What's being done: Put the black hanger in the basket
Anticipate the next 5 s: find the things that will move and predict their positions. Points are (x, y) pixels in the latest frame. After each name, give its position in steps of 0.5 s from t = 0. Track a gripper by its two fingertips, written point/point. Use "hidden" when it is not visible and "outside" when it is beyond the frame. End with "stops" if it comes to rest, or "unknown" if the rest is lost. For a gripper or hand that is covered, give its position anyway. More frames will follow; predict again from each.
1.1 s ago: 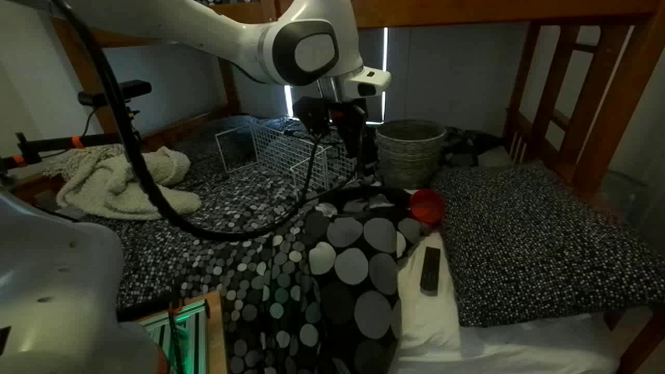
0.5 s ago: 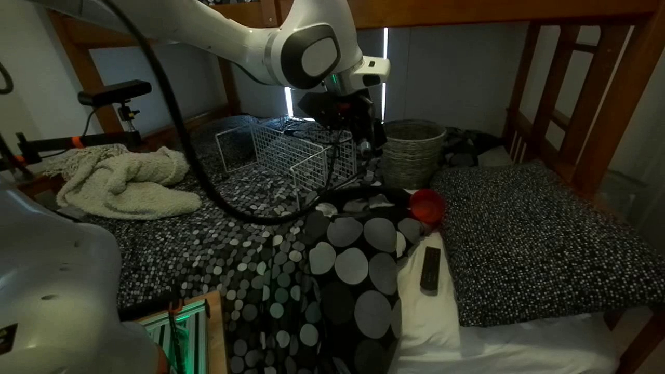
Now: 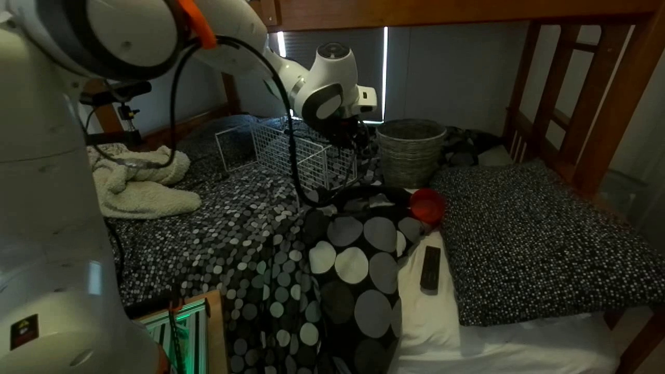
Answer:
black hanger: (337, 148) (337, 148) (337, 148) (337, 148) (337, 148) (337, 147) (337, 135) (337, 124) (361, 113) (410, 107) (413, 114)
gripper: (360, 150)/(341, 137) (345, 158)/(326, 144) (356, 160)/(335, 150) (359, 155)/(339, 147) (348, 160)/(331, 153) (346, 164)/(332, 157) (342, 160)/(339, 159) (339, 151)/(337, 150) (351, 129)/(350, 128) (407, 133)/(405, 132) (431, 126)/(429, 126)

